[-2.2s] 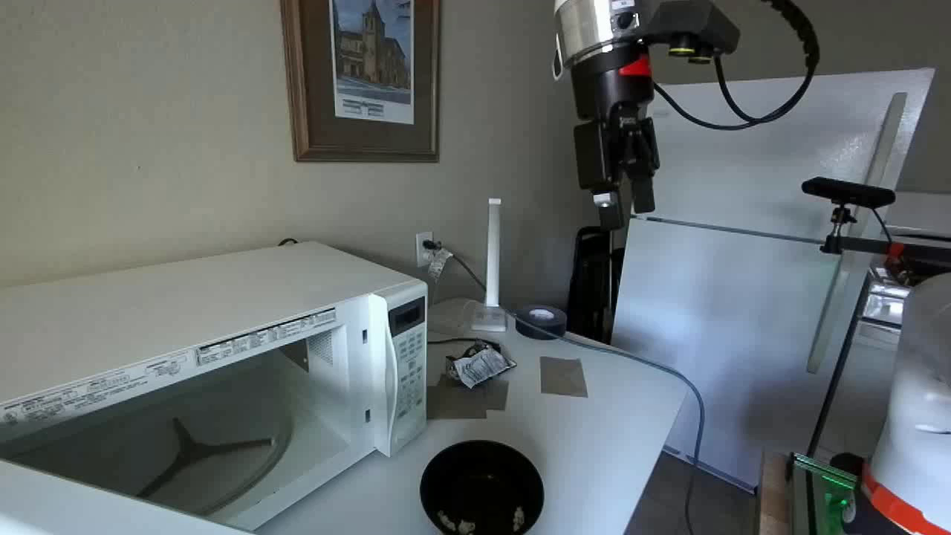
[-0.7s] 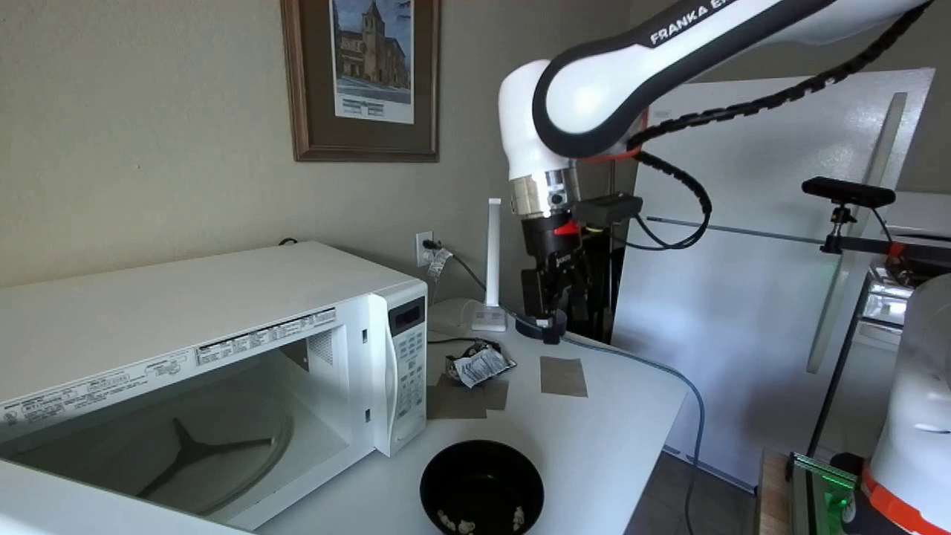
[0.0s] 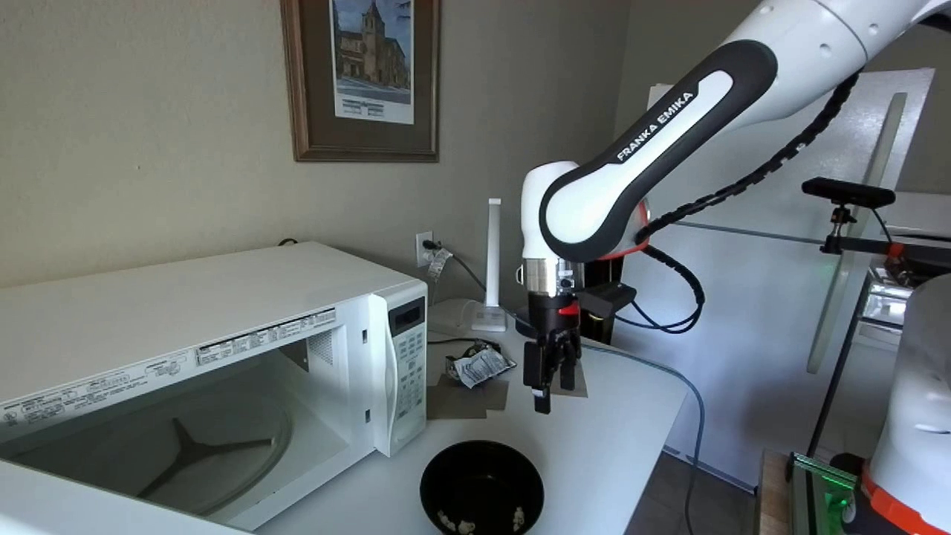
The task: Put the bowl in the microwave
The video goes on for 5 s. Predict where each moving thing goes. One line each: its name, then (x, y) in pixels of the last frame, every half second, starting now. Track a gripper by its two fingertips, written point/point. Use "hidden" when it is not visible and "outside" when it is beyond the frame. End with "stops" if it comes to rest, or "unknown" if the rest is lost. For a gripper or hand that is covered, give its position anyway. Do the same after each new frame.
black bowl with popcorn: (481, 492) (481, 492) (481, 492) (479, 495) (477, 497) (490, 510) (467, 519) (429, 523) (389, 517) (378, 514) (346, 506)
gripper: (567, 390)/(545, 412) (567, 397)/(545, 419) (559, 443)/(542, 467) (541, 461)/(525, 484) (525, 475)/(517, 484) (518, 478)/(516, 480) (508, 491)/(505, 492) (471, 493)/(468, 493) (443, 485)/(439, 484) (444, 484)/(440, 483) (415, 479)/(411, 476)

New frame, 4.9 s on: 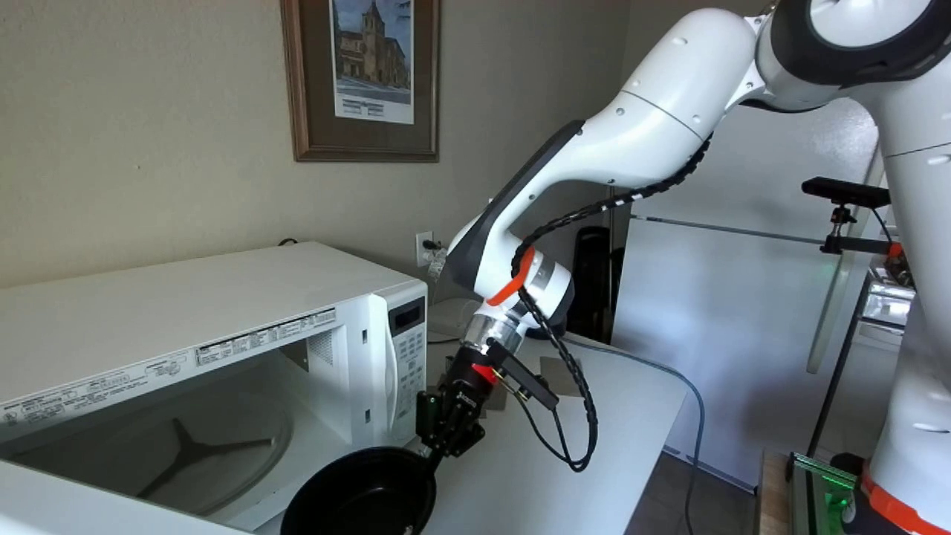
black bowl with popcorn: (358, 510) (311, 494) (285, 478) (270, 466) (245, 467) (231, 461) (218, 465) (210, 469) stops
gripper: (425, 482)/(421, 480) (387, 474)/(383, 471) (362, 468)/(358, 464) (346, 454)/(342, 450) (321, 462)/(316, 458) (305, 455)/(301, 451) (290, 462)/(286, 458) (281, 464)/(277, 460) (283, 466)/(273, 456) (297, 474)/(263, 440) (309, 477)/(265, 437)

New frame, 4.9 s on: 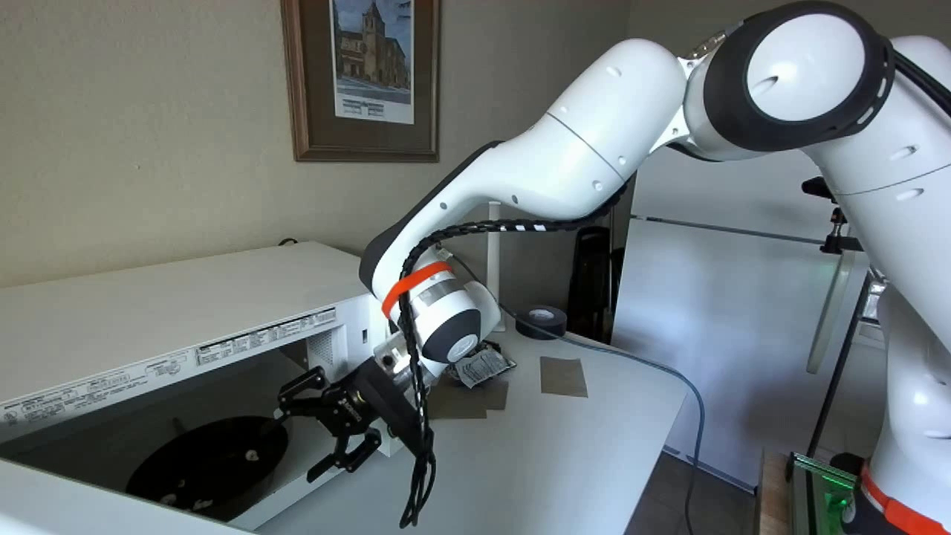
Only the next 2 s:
gripper: (307, 478)/(263, 437) (324, 473)/(280, 435) (364, 449)/(320, 415) (413, 401)/(371, 376) (451, 380)/(411, 363)

